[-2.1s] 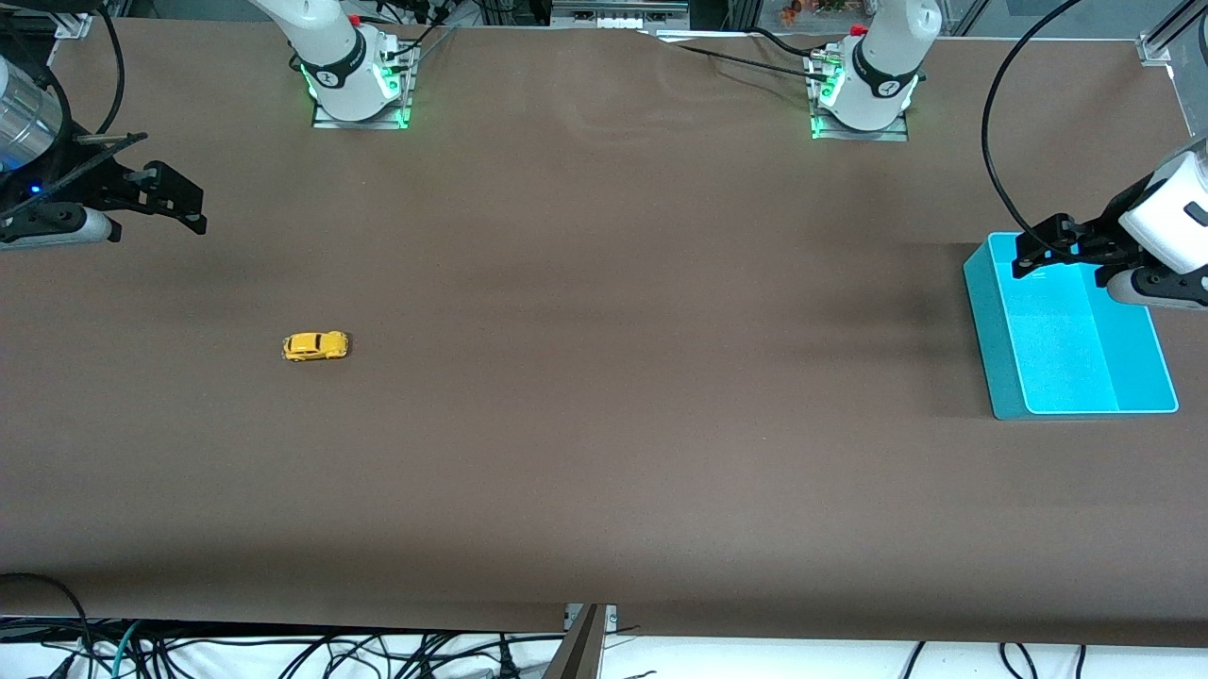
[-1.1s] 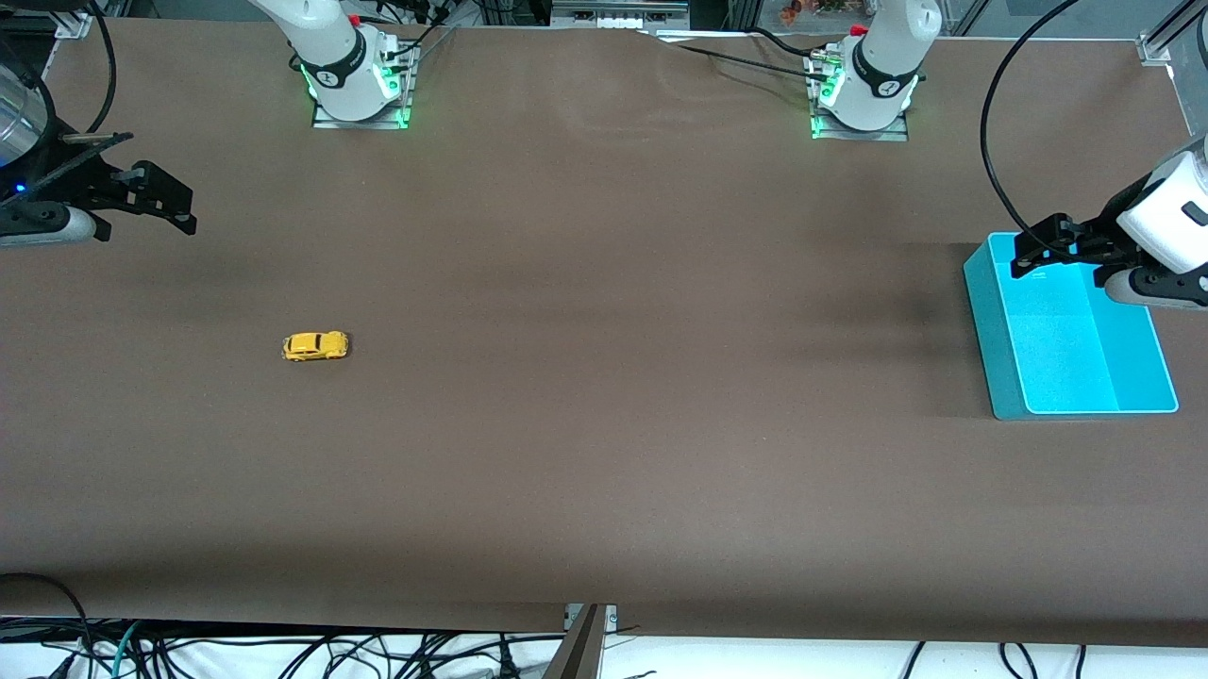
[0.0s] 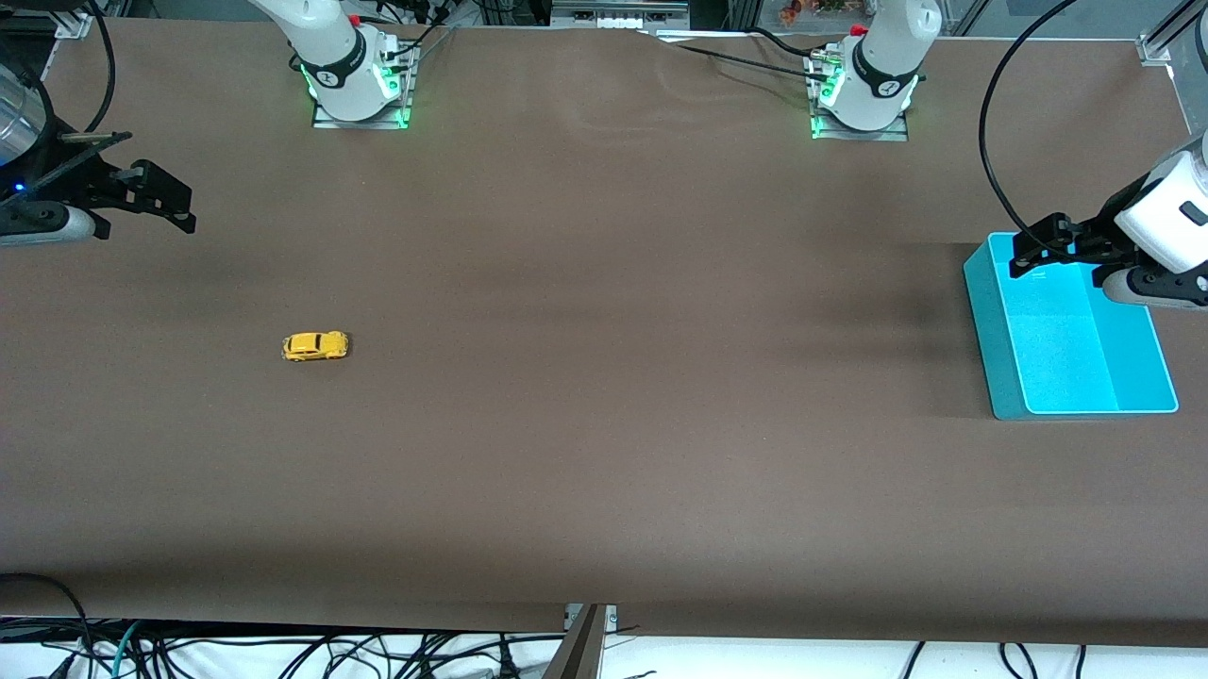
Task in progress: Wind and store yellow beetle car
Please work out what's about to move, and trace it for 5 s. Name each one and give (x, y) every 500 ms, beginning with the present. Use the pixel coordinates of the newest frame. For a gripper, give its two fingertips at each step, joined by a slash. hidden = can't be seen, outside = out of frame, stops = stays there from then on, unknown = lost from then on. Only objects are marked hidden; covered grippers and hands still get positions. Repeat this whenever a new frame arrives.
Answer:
robot's right gripper: (110, 232)/(188, 226) (108, 232)/(187, 226) (108, 232)/(186, 226) (134, 237)/(207, 213) (196, 304)/(245, 257) (263, 350)/(290, 300) (293, 371)/(304, 322) (299, 368)/(308, 321) (308, 360)/(314, 326) stops

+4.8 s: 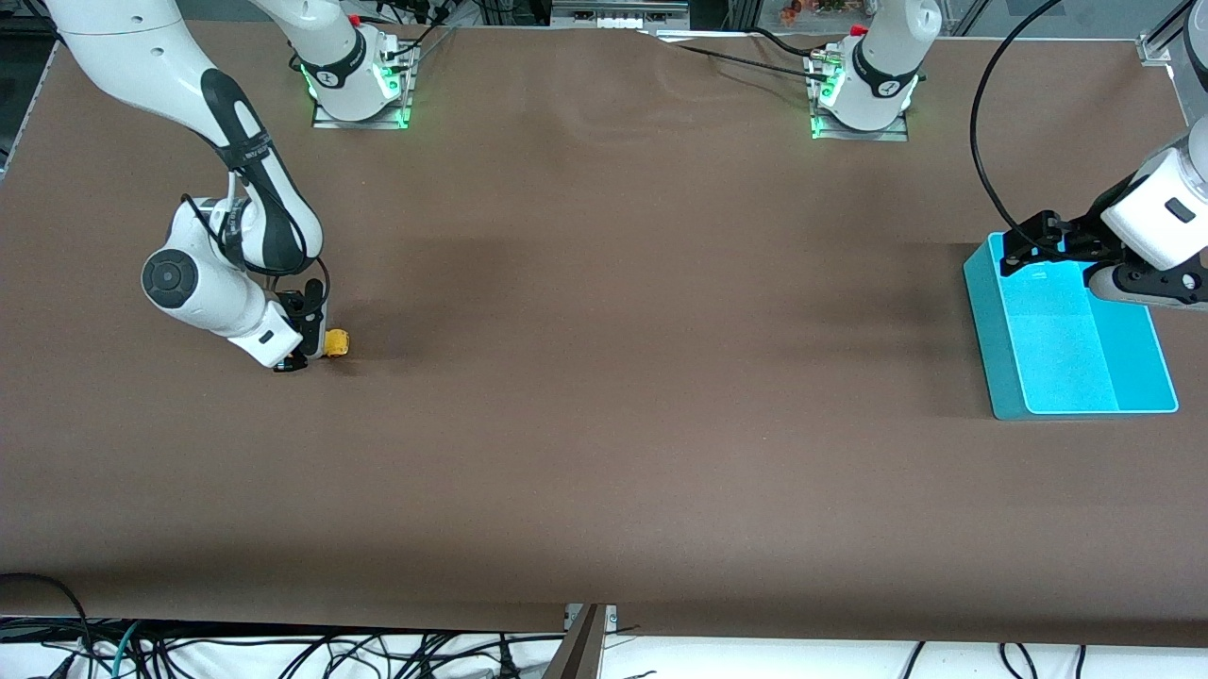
yellow beetle toy car: (317, 343) (312, 343) (284, 344) (249, 346) (227, 349) (241, 347) (415, 343) (618, 337) (825, 332) (915, 329) (942, 328)
robot's left gripper: (1006, 268)/(1081, 277) (1007, 268)/(1082, 277) (1007, 268)/(1082, 277) (1007, 268)/(1082, 277) (1007, 268)/(1082, 277) (1007, 268)/(1082, 277) (1007, 268)/(1083, 277) (1007, 268)/(1082, 277) (1007, 268)/(1082, 277) (1000, 267)/(1074, 279) (976, 267)/(1037, 300)
robot's right gripper: (313, 356)/(315, 333) (310, 356)/(310, 334) (286, 359)/(287, 336) (246, 360)/(248, 338) (220, 362)/(222, 340) (226, 367)/(228, 335) (221, 394)/(225, 343) (183, 377)/(208, 319) (130, 313)/(189, 261) (130, 242)/(207, 217) (136, 208)/(213, 198)

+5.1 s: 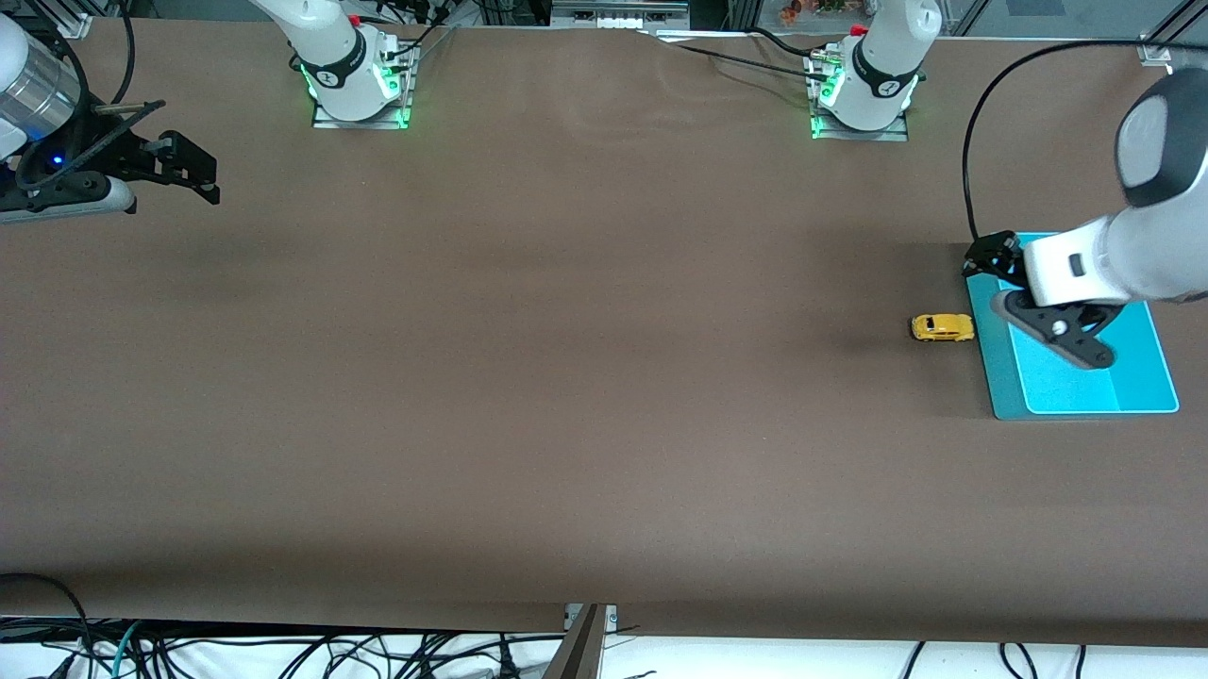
yellow beetle toy car: (942, 328) (942, 328) (942, 328) (942, 328) (942, 328) (942, 326) (946, 321) (966, 310) (1033, 321) (1062, 332) (1053, 338)
robot's left gripper: (971, 270)/(1028, 306) (939, 288)/(971, 336) (950, 298)/(967, 346) (946, 293)/(957, 339) (938, 300)/(948, 344) (936, 311)/(942, 336) (942, 310)/(946, 333) (965, 285)/(968, 313) (1062, 292)/(1065, 319) (1059, 321)/(1061, 345) (1054, 320)/(1057, 356)

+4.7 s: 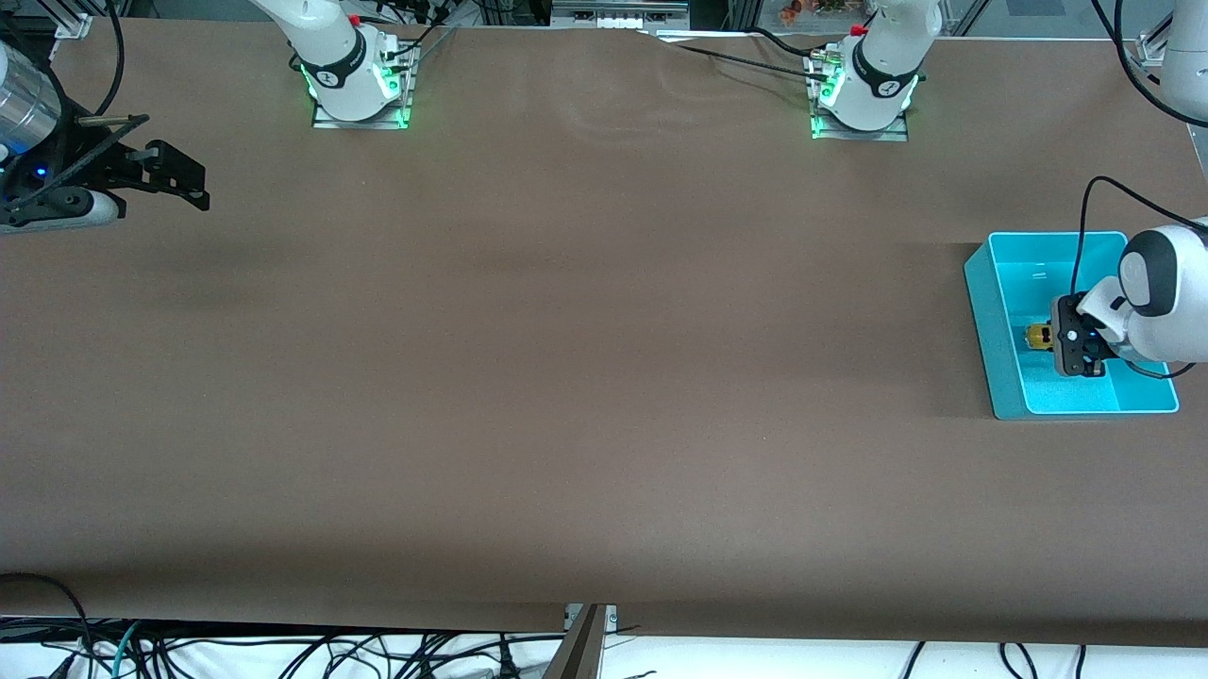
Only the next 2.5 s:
robot's left gripper: (1051, 324)/(1053, 348) (1071, 318)/(1077, 368) (1113, 289)/(1128, 349) (1055, 259)/(1090, 319) (992, 242)/(1053, 290) (987, 263)/(1061, 279)

